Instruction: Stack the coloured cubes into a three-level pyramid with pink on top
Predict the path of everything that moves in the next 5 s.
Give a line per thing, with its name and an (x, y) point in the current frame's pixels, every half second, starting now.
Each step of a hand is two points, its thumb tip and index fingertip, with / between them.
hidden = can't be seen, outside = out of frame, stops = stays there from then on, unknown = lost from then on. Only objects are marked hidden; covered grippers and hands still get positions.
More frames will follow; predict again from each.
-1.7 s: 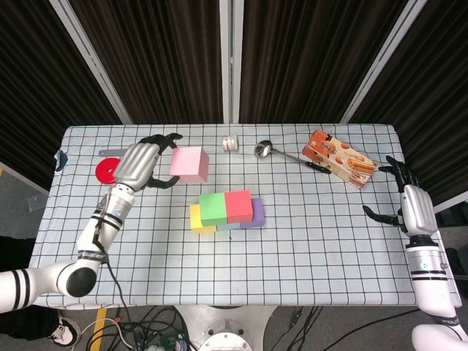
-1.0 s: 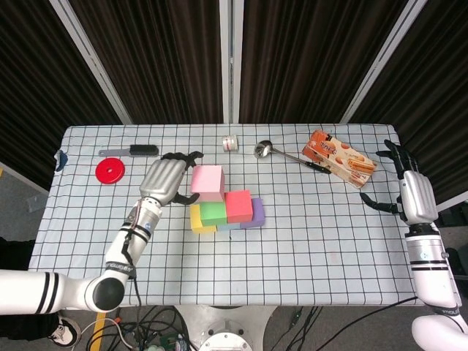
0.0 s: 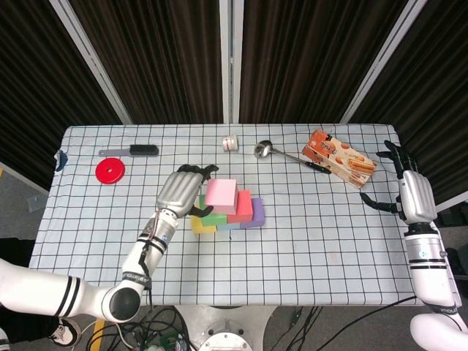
left robot hand: (213, 207)/(218, 168) (212, 209)/(219, 169) (213, 211)/(221, 168) (195, 213)/(202, 167) (143, 210)/(144, 161) (94, 223)/(87, 174) (76, 236)/(65, 188) (76, 239)/(64, 192) stops
right robot hand: (361, 193)/(376, 154) (362, 194)/(377, 155) (362, 195)/(377, 156) (356, 194)/(370, 153) (317, 195)/(324, 151) (259, 206)/(260, 161) (231, 214)/(231, 169) (227, 214)/(228, 178) (227, 210)/(228, 181) (226, 209)/(222, 178) (234, 204)/(228, 174)

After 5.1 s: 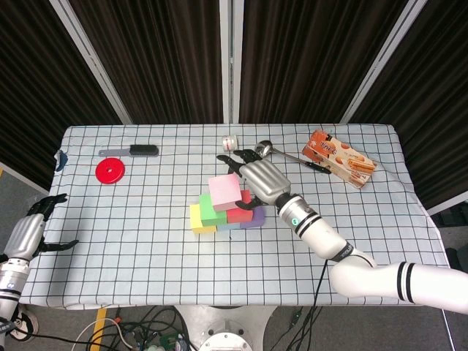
left robot hand: (78, 241)/(67, 195) (80, 241)/(69, 195) (80, 243)/(69, 197) (80, 242)/(69, 196) (80, 242)/(68, 196) (79, 242)/(67, 196) (80, 243)/(69, 197) (82, 240)/(70, 195) (96, 230)/(83, 185) (130, 218)/(117, 173) (167, 215)/(157, 170)
right robot hand: (236, 203)/(229, 173) (238, 207)/(232, 177) (235, 208)/(228, 178) (233, 209)/(227, 180) (233, 208)/(227, 178) (232, 208)/(227, 180) (232, 208)/(226, 178) (235, 209)/(225, 170) (250, 207)/(239, 157) (276, 201)/(270, 147) (298, 198)/(298, 143)

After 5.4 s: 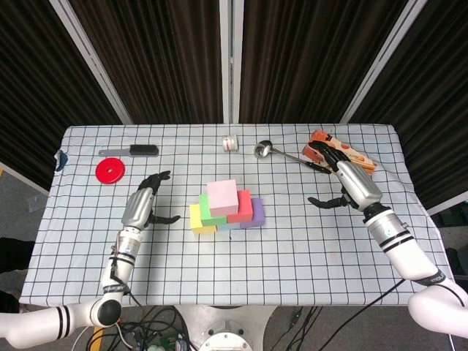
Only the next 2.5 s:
left robot hand: (180, 216)/(170, 172) (189, 218)/(181, 173) (196, 221)/(189, 175) (200, 221)/(194, 175) (198, 220)/(191, 175) (163, 219)/(154, 173)
right robot hand: (308, 199)/(309, 143) (312, 200)/(312, 145) (316, 199)/(318, 145) (320, 200)/(322, 145) (319, 200)/(321, 146) (329, 205)/(330, 151)

